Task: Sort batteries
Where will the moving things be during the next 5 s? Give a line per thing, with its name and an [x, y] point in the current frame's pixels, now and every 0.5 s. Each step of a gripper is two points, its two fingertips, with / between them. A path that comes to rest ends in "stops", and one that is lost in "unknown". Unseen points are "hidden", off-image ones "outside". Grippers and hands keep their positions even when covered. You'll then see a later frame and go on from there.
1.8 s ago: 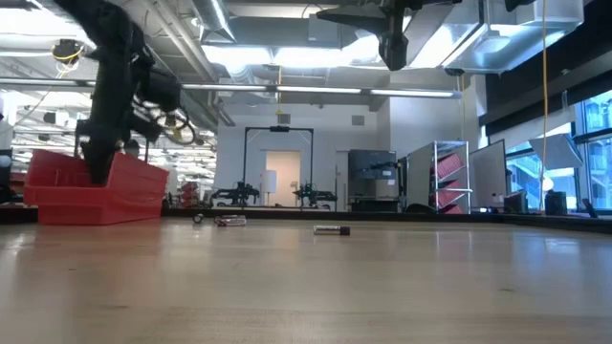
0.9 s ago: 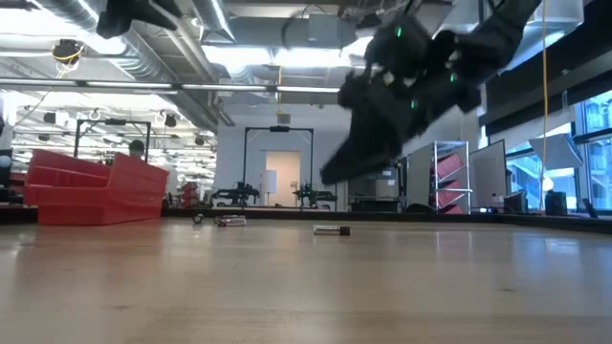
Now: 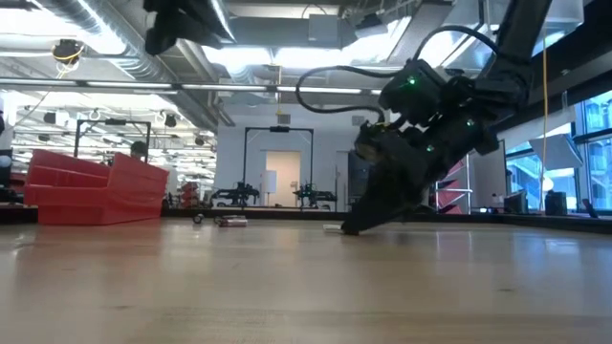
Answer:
silver and black battery: [341, 229] [335, 74] hidden hidden hidden hidden hidden [158, 83] hidden hidden hidden
robot's left gripper: [222, 47]/[226, 39] [256, 18]/[259, 8] outside outside outside outside outside [173, 55]/[174, 54] [124, 154]/[124, 154] [119, 182]/[119, 183] [112, 204]/[111, 204]
robot's right gripper: [365, 260]/[365, 261] [331, 71]/[331, 73] outside outside outside outside outside/[329, 15] outside/[327, 11] outside/[325, 2] stops

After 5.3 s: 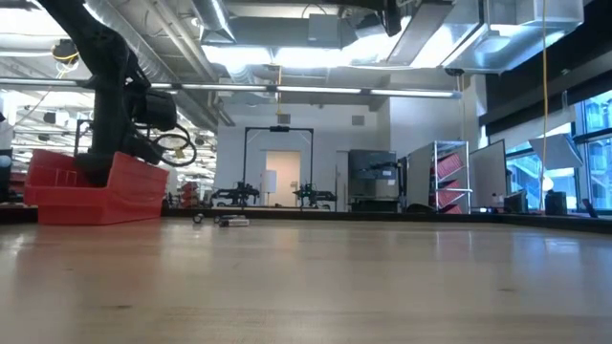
silver and black battery: [234, 223] [234, 223] [234, 223] [234, 223] [234, 223] [234, 223] [234, 223] [234, 223] [233, 222] [230, 221] [251, 125]
robot's left gripper: [109, 204]/[106, 207] [110, 168]/[108, 170] [153, 109]/[163, 103] [209, 21]/[215, 3] [229, 119]/[242, 108] [235, 208]/[248, 205] [226, 228]/[237, 230] [241, 234]/[252, 233] [234, 243]/[238, 244] [238, 234]/[239, 234] [260, 130]/[261, 129]
robot's right gripper: outside/[325, 0] outside/[328, 7] [305, 26]/[312, 49] [279, 120]/[279, 131] [279, 174]/[283, 180] [329, 183]/[330, 190] [337, 184]/[338, 192] [374, 180]/[374, 189] [371, 168]/[375, 180] [369, 159]/[374, 173] [359, 154]/[364, 167]

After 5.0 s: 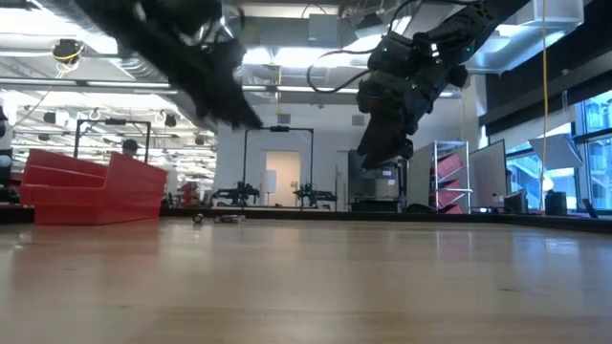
red plastic bin: [94, 189] [94, 189] [94, 189] [94, 189] [94, 189] [97, 188] [111, 189] stops
robot's left gripper: [260, 130]/[261, 129] [167, 96]/[167, 95] [112, 162]/[112, 162] [119, 175]/[120, 175] [123, 182]/[123, 182] [132, 185]/[133, 185] [143, 190]/[143, 190] [134, 208]/[134, 208] [140, 195]/[142, 196] [166, 136]/[176, 132] [201, 137]/[211, 130]
robot's right gripper: [359, 154]/[364, 167] [339, 138]/[344, 152] [335, 133]/[341, 148] [333, 132]/[341, 148] [326, 129]/[335, 145] [324, 127]/[332, 143] [324, 126]/[332, 143] [323, 126]/[332, 143] [323, 125]/[332, 142] [315, 114]/[323, 131] [309, 106]/[318, 122]

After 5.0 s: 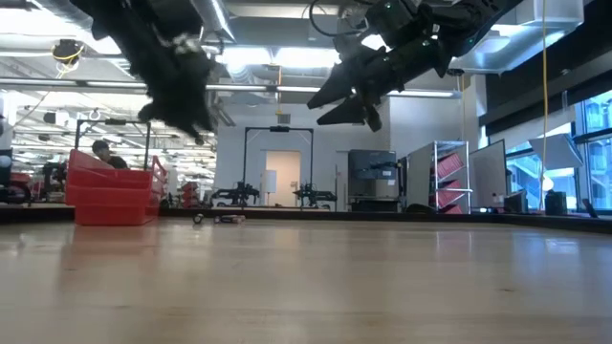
red plastic bin: [115, 190] [101, 189] [82, 188] stops
robot's left gripper: [201, 137]/[211, 130] [146, 167]/[151, 166] [207, 122]/[212, 117] [199, 191]/[221, 184] [188, 203]/[212, 202] [183, 220]/[205, 221] [189, 221]/[194, 221] [234, 151]/[237, 150] [150, 11]/[147, 3] outside outside
robot's right gripper: [309, 106]/[318, 122] [309, 106]/[318, 122] [308, 103]/[316, 120] [328, 106]/[335, 123] [336, 116]/[341, 130] [339, 120]/[344, 133] [341, 118]/[346, 131] [348, 92]/[353, 107] [330, 58]/[337, 79] [326, 19]/[337, 48] [334, 1]/[346, 34]

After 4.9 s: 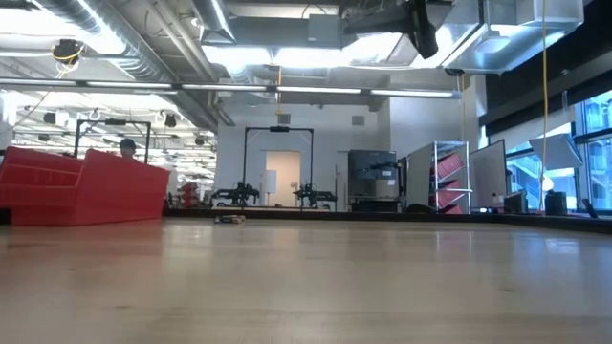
robot's left gripper: outside outside outside [5, 101]/outside [25, 191]/outside [52, 239]/[1, 247] [36, 232]/outside outside outside outside outside
robot's right gripper: outside/[346, 33] [331, 15]/[344, 43] [326, 24]/[336, 51] [343, 52]/[351, 75] [349, 53]/[356, 79] [349, 53]/[359, 81] [347, 53]/[359, 82] stops

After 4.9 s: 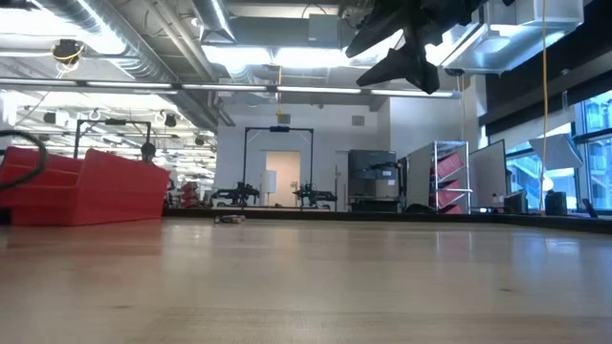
robot's left gripper: outside outside outside outside outside outside outside outside outside outside [175, 83]/[186, 71]
robot's right gripper: [348, 58]/[359, 84] [348, 59]/[359, 85] [348, 59]/[359, 85] [348, 58]/[359, 85] [349, 56]/[360, 83] [358, 38]/[366, 65] [357, 45]/[365, 68] stops

